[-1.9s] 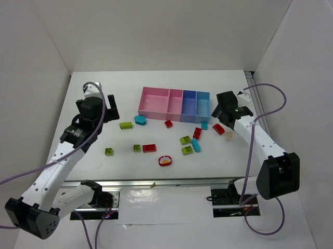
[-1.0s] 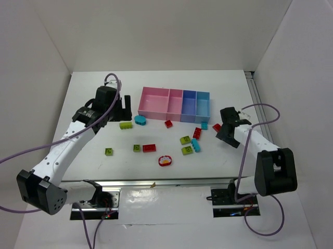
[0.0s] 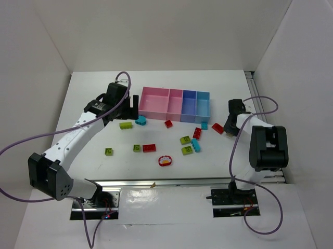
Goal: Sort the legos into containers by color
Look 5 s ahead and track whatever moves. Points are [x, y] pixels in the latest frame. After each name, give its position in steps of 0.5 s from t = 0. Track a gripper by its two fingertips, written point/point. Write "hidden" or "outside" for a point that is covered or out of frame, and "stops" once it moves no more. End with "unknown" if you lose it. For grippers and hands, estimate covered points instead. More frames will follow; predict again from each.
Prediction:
white lego brick: [229, 134] hidden [189, 106] [190, 103] stops
red studded lego brick: [197, 133] [197, 133] [197, 133] [197, 133] [197, 133] [197, 133] [198, 133] hidden [199, 107] stops
robot's left gripper: [120, 114]/[137, 114] [124, 114]/[140, 115] [125, 117]/[141, 116] [124, 120]/[141, 119] [126, 119]/[142, 119] [126, 120]/[142, 119] [126, 120]/[142, 119] [126, 121]/[142, 121] [126, 124]/[142, 124] stops
robot's right gripper: [228, 132]/[233, 134] [216, 103]/[222, 105] [188, 98]/[194, 99] [191, 93]/[203, 96] [194, 126]/[209, 131] [192, 133]/[202, 136] [196, 130]/[202, 131] [201, 106]/[207, 107] [202, 101]/[214, 105] [214, 126]/[228, 132] [216, 131]/[229, 135]

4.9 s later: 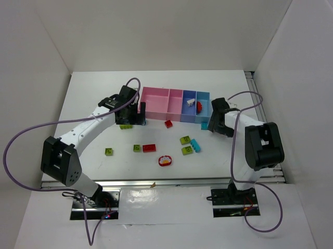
red rectangular lego brick: hidden [225, 128] [221, 118] [208, 105] hidden hidden hidden [202, 112] stops
small teal lego brick: [204, 126] [204, 126] [204, 126] [204, 126] [204, 126] [204, 126] [204, 126] hidden hidden hidden [173, 106]
robot's left gripper: [127, 123]/[143, 123] [127, 124]/[143, 124] [128, 124]/[144, 124] [128, 124]/[144, 125] [127, 129]/[142, 129] [132, 138]/[147, 140] [132, 138]/[147, 140] [134, 129]/[149, 130] [130, 117]/[146, 116] [125, 120]/[140, 116] [124, 121]/[139, 116]
robot's right gripper: [214, 131]/[228, 136] [220, 126]/[233, 130] [223, 119]/[229, 122] [205, 101]/[211, 103] [193, 99]/[206, 102] [196, 127]/[211, 129] [200, 125]/[213, 128] [202, 128]/[208, 128] [191, 99]/[197, 99] [173, 97]/[179, 97] [168, 96]/[182, 96]

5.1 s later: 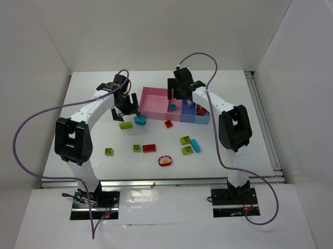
long green lego brick: [126, 126] [126, 126] [126, 126] [125, 126] [129, 106] [149, 101] [159, 108] stops
long teal lego brick: [196, 145] [196, 145] [196, 145] [196, 145] [196, 145] [196, 145] [196, 145] [196, 145] [197, 144] [195, 116] [180, 96]
robot's left gripper: [123, 120]/[138, 116] [116, 123]/[130, 118] [117, 127]/[132, 122] [119, 127]/[130, 124] [126, 103]/[138, 100] [145, 101]/[156, 99] [146, 103]/[161, 100] [144, 97]/[159, 95] [142, 101]/[157, 99] [131, 117]/[146, 115] [130, 124]/[145, 123]
robot's right gripper: [170, 97]/[183, 97] [182, 93]/[196, 93] [183, 93]/[197, 94] [183, 94]/[197, 95] [185, 93]/[200, 94] [193, 96]/[207, 97] [193, 123]/[207, 123] [193, 144]/[205, 144] [196, 147]/[203, 147] [194, 121]/[201, 121] [179, 101]/[185, 101]

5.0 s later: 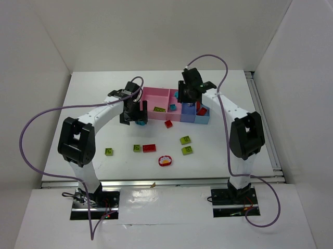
long teal lego brick: [180, 96] [173, 103] stops
oval teal lego brick: [140, 120] [140, 120] [140, 120] [139, 120] hidden [172, 105] [173, 108] [174, 110] stops
robot's left gripper: [130, 124]/[145, 123] [133, 124]/[148, 123] [133, 123]/[147, 122] [134, 121]/[144, 121] [148, 109]/[159, 110] [166, 101]/[176, 102] [166, 104]/[179, 105] [159, 87]/[174, 88] [141, 100]/[157, 100] [106, 123]/[122, 118] [99, 154]/[114, 145]
robot's right gripper: [179, 101]/[185, 101] [172, 99]/[184, 99] [173, 94]/[188, 95] [176, 95]/[190, 95] [184, 102]/[199, 102] [202, 116]/[218, 119] [190, 136]/[205, 136] [181, 144]/[196, 141] [181, 142]/[190, 139] [171, 114]/[180, 112] [152, 102]/[165, 99]

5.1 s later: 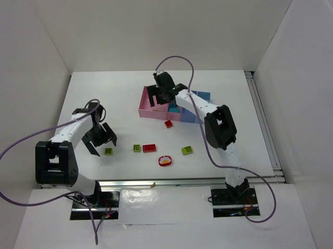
small green lego brick: [109, 151] [110, 151] [119, 136] [139, 98] [160, 107] [163, 106] stops
green sloped lego brick: [187, 150] [187, 150] [187, 150] [187, 150] [187, 150] [188, 150] hidden [163, 104] stops
robot's left gripper: [100, 155]/[114, 146] [104, 155]/[115, 148] [111, 147]/[118, 143] [136, 99]/[143, 97] [150, 105]/[163, 102] [138, 109]/[153, 106] [125, 143]/[140, 140] [127, 147]/[140, 144] [127, 150]/[139, 147] [129, 145]/[134, 145] [124, 139]/[140, 136]
robot's right gripper: [152, 104]/[166, 100] [171, 111]/[187, 108] [182, 127]/[199, 124] [181, 141]/[197, 138] [180, 148]/[196, 145] [184, 151]/[192, 149] [169, 113]/[177, 111] [152, 100]/[166, 97] [158, 102]/[173, 98] [159, 102]/[175, 98] [161, 102]/[177, 99]

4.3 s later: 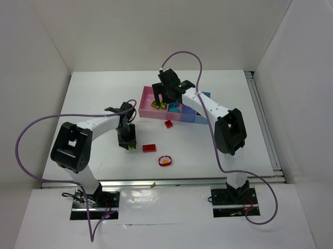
small green lego brick: [132, 147] [133, 145] [133, 144] [135, 138] [141, 112] [148, 104] [147, 101] [147, 101] [147, 101] hidden hidden
robot's left gripper: [128, 149]/[135, 147] [128, 137]/[138, 136] [125, 145]/[139, 141] [132, 146]/[139, 143] [139, 109]/[146, 107] [147, 104]/[161, 99] [132, 107]/[148, 102] [125, 130]/[141, 125] [127, 130]/[143, 126] [137, 137]/[153, 137] [139, 139]/[154, 142]
robot's right gripper: [159, 102]/[174, 99] [160, 100]/[176, 97] [163, 106]/[178, 102] [163, 105]/[179, 101] [170, 107]/[186, 104] [175, 122]/[191, 120] [165, 130]/[180, 128] [163, 127]/[175, 124] [166, 124]/[171, 122] [191, 106]/[197, 107] [203, 107]/[209, 108]

